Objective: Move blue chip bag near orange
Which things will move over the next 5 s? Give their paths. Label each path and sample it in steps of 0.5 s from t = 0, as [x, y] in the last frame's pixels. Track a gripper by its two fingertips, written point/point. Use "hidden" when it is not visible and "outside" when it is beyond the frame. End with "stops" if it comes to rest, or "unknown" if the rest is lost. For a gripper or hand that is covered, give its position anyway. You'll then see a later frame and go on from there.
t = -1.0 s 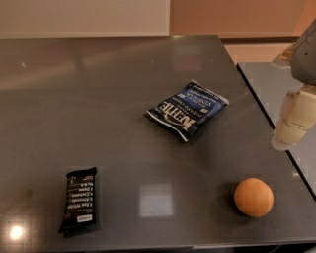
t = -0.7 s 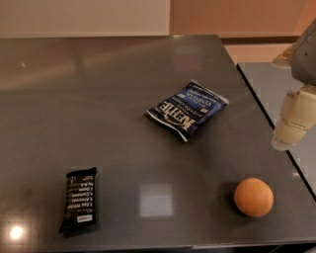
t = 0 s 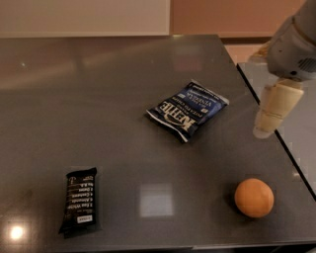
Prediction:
blue chip bag: [188, 110] [188, 110] [188, 110] [188, 110] [188, 110] [188, 110] [188, 110] [188, 109] [189, 106] [197, 105] [210, 106]
robot gripper: [250, 60]/[261, 135] [229, 62]/[246, 128] [208, 64]/[231, 122] [198, 69]/[223, 124] [191, 74]/[217, 126] [186, 80]/[213, 129] [183, 88]/[209, 131] [184, 96]/[204, 129] [190, 105]/[199, 120] [201, 102]/[206, 112] [213, 99]/[219, 106]

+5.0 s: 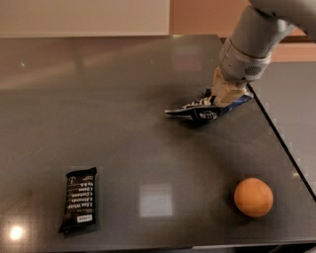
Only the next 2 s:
blue chip bag: [210, 106] [218, 114] [218, 127] [219, 138] [220, 148]
robot gripper: [213, 99]/[219, 106] [219, 105]/[225, 113] [218, 117]/[224, 126] [218, 129]/[223, 139] [217, 142]/[222, 152]

